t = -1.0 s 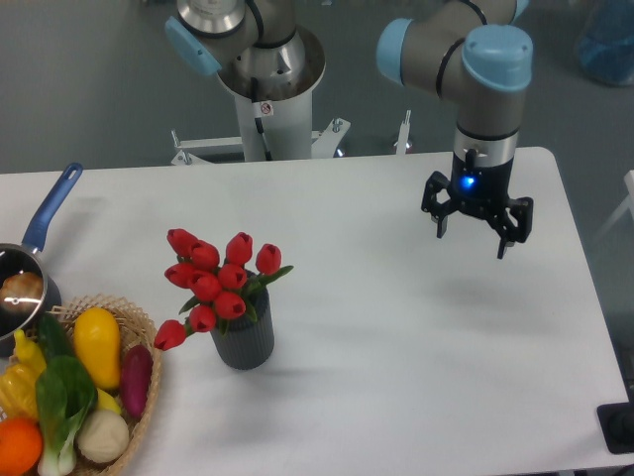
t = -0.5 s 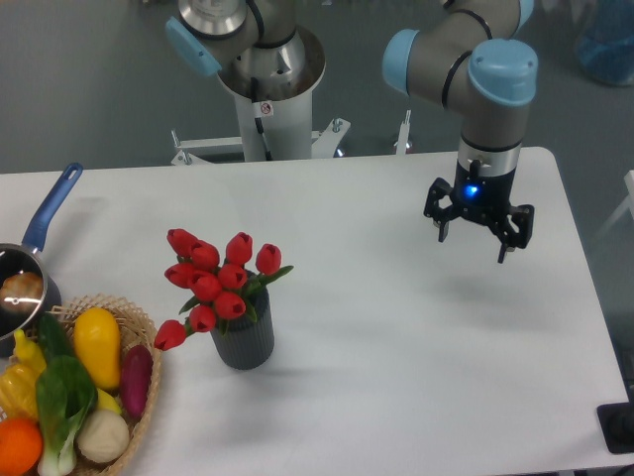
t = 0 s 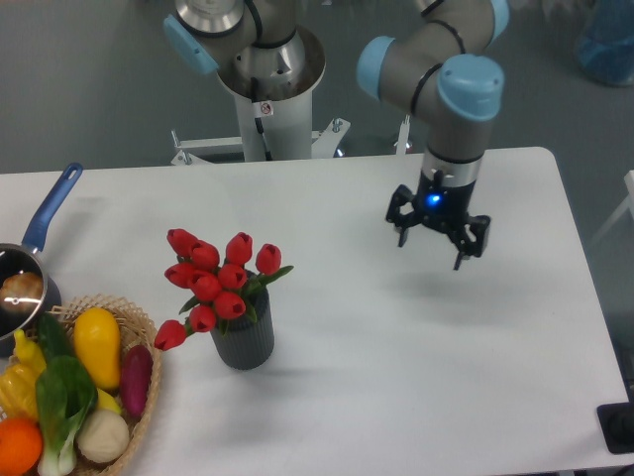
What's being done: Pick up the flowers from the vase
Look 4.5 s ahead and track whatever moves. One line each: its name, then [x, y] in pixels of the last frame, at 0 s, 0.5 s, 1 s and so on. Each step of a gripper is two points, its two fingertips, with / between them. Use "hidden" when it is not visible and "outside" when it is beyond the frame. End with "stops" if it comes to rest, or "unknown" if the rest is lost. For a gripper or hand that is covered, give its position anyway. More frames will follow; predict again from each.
red tulip bouquet: [221, 287] [221, 287] [220, 287] [217, 288] [217, 287] [219, 276] [219, 230] [231, 174] [354, 169] [443, 229]
gripper: [453, 262]/[402, 241] [378, 289]/[329, 261] [292, 292]/[246, 254] [258, 300]/[216, 256] [228, 286]/[228, 286] [236, 269]/[236, 269] [214, 226]/[214, 226] [232, 170]/[232, 170] [351, 165]/[351, 164] [444, 220]/[444, 220]

